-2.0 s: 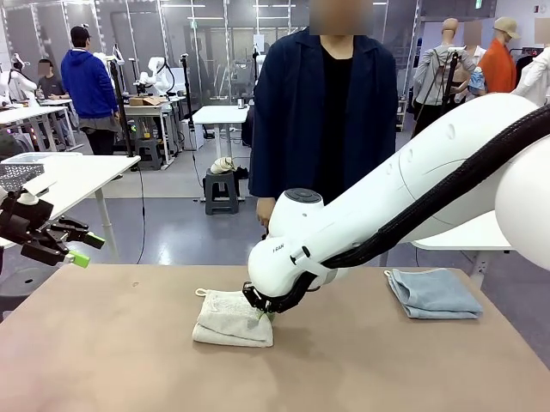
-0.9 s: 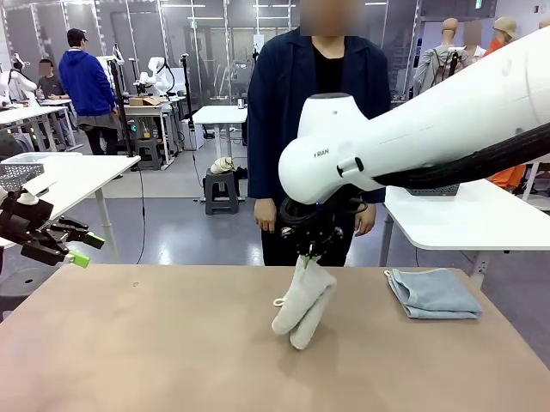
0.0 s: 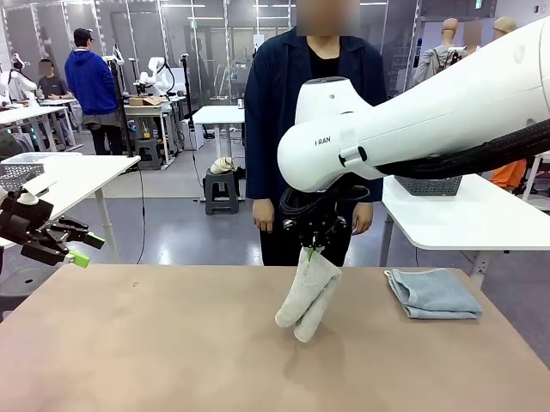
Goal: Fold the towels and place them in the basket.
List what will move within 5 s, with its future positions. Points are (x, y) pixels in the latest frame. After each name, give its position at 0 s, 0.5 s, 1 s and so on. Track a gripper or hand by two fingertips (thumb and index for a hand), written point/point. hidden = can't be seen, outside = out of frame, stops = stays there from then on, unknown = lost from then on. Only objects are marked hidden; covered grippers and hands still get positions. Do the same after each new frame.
white folded towel: (309, 294) (324, 275) (363, 248) (394, 242) (412, 248) (418, 255) (424, 262) (431, 270) (437, 273) (444, 277) (445, 283)
robot's right gripper: (314, 259)/(312, 259) (328, 245)/(325, 245) (372, 213)/(370, 213) (404, 215)/(402, 215) (416, 223)/(414, 223) (422, 230)/(419, 229) (430, 232)/(428, 231) (445, 252)/(443, 251) (459, 263)/(452, 261) (476, 262)/(458, 256) (481, 246)/(460, 240)

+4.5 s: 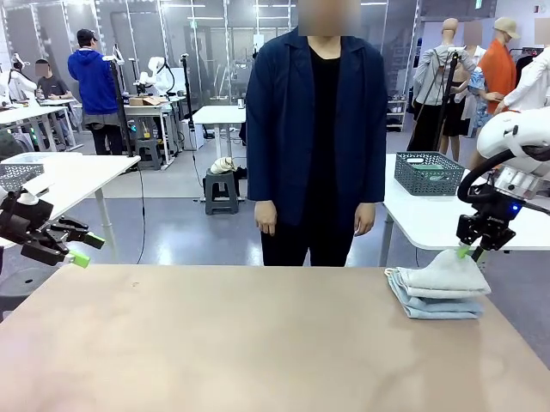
white folded towel: (444, 277) (445, 283) (445, 289) (445, 289) (445, 289) (445, 289) (441, 284) (421, 257) (401, 231) (397, 197) (416, 154)
blue folded towel: (434, 294) (434, 294) (434, 294) (434, 294) (434, 294) (434, 294) (431, 290) (414, 268) (398, 245) (396, 213) (416, 168)
hand on the left: (272, 234)/(266, 234) (263, 235)/(257, 236) (253, 236)/(247, 237) (250, 241)/(244, 242) (253, 246)/(246, 246) (278, 249)/(271, 250) (280, 243)/(276, 248) (273, 249)/(268, 253) (266, 256)/(261, 257) (274, 256)/(271, 258) (304, 248)/(308, 251)
hand on the right: (356, 228)/(356, 235) (346, 229)/(347, 236) (337, 229)/(338, 236) (337, 232)/(338, 239) (342, 237)/(343, 243) (379, 244)/(380, 252) (445, 237)/(453, 246) (426, 222)/(434, 229) (407, 208)/(415, 211) (398, 184)/(409, 183) (405, 145)/(422, 137)
robot's left gripper: (88, 264)/(102, 246) (88, 264)/(102, 246) (88, 264)/(102, 246) (88, 264)/(102, 246) (88, 264)/(102, 246) (88, 264)/(102, 246) (88, 264)/(102, 246) (86, 263)/(100, 245) (57, 233)/(68, 217) (39, 216)/(49, 201) (38, 217)/(48, 202)
robot's right gripper: (476, 262)/(458, 256) (481, 246)/(460, 240) (503, 180)/(477, 174) outside/(536, 143) outside/(547, 144) outside/(546, 144) outside/(546, 143) outside outside outside outside

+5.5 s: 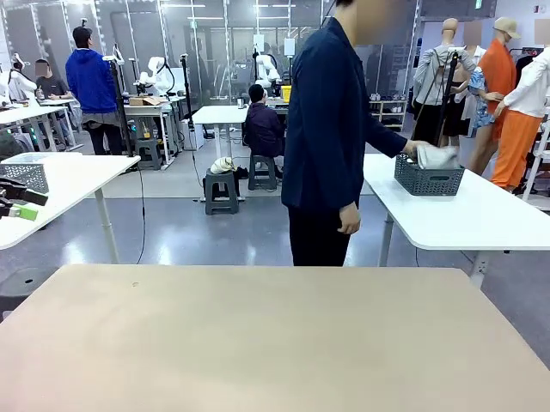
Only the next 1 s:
white folded towel: (437, 160) (431, 172) (431, 173)
hand on the left: (339, 230)/(346, 233) (338, 227)/(347, 232) (351, 228)/(357, 233)
hand on the right: (418, 153)/(431, 147) (420, 165)/(429, 165) (407, 148)/(412, 144)

